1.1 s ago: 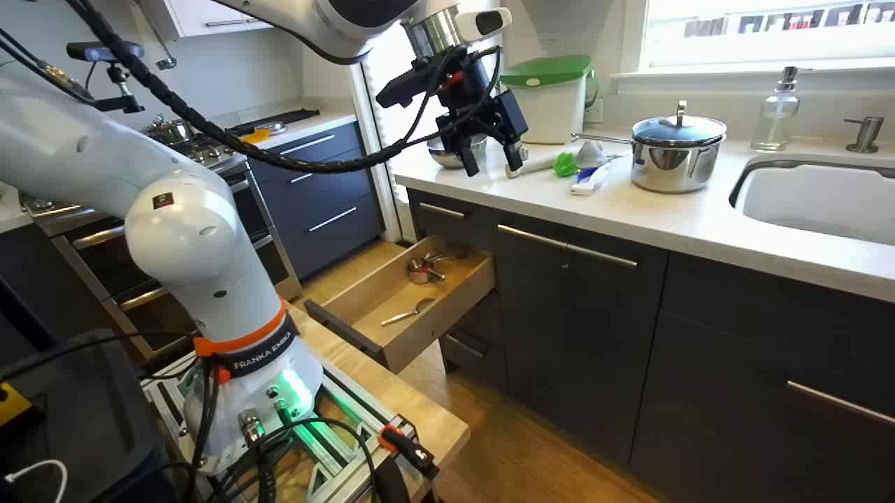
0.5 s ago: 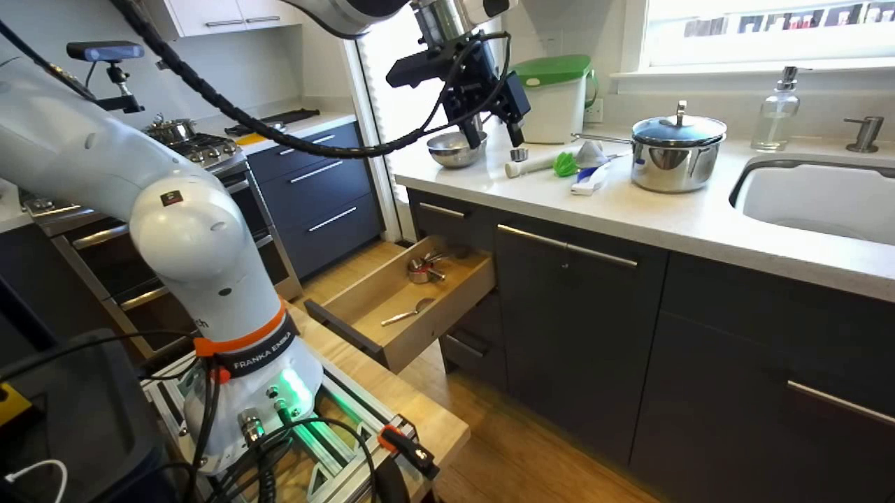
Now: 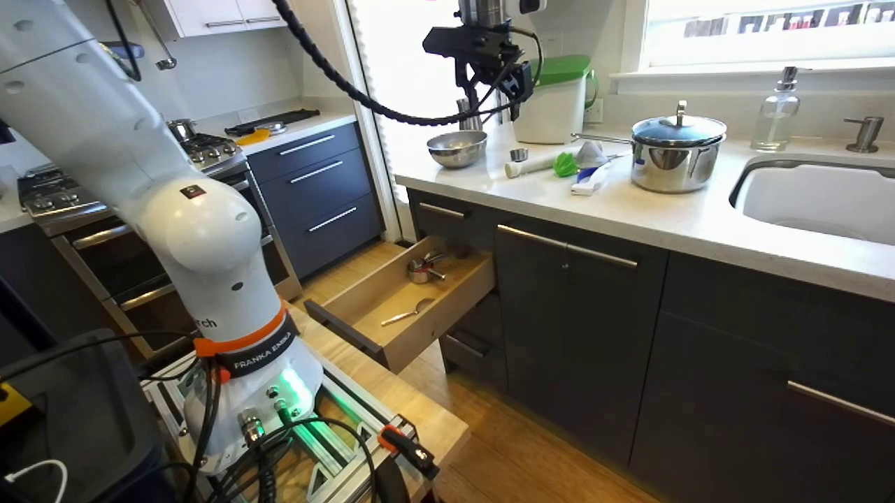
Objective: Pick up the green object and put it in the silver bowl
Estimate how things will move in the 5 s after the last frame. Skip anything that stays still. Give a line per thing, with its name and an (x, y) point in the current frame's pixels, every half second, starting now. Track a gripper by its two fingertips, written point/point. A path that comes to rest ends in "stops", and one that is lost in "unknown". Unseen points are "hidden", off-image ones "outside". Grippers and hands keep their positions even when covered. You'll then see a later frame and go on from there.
green plastic object: (565, 165) (565, 165) (565, 165) (565, 165) (565, 165) (565, 165) (565, 165) (567, 164) (557, 153) (515, 116) (482, 118)
gripper: (514, 120)/(477, 111) (524, 130)/(488, 119) (557, 134)/(524, 129) (555, 143)/(524, 137) (557, 143)/(528, 138) (566, 154)/(548, 150) (571, 157)/(553, 153) (568, 161)/(557, 159) (563, 152)/(554, 150) (516, 112)/(507, 110) (462, 105)/(452, 102)

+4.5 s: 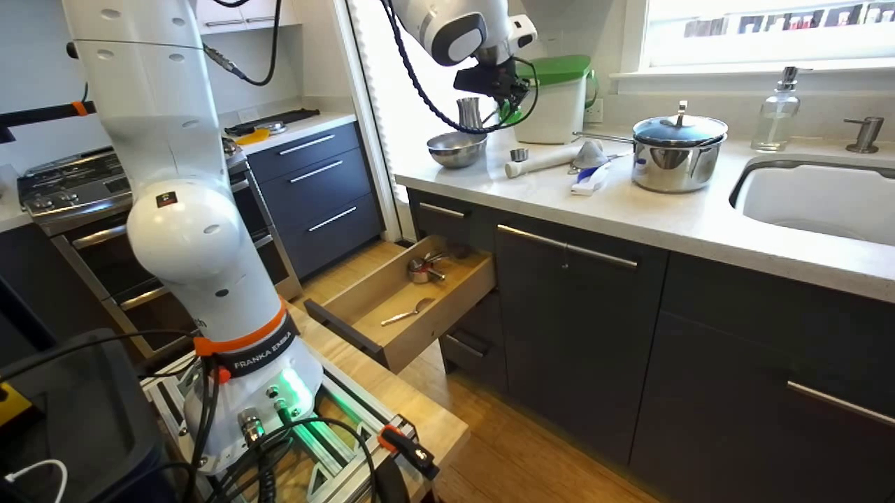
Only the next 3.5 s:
green plastic object: (512, 113) (480, 118) (447, 123) (452, 130) (454, 136) hidden hidden hidden
gripper: (512, 109)/(502, 108) (460, 106)/(450, 103) (453, 124)/(444, 121) (457, 129)/(448, 126) (460, 135)/(451, 132) (470, 142)/(450, 137) (482, 109)/(452, 104) (486, 120)/(452, 117)

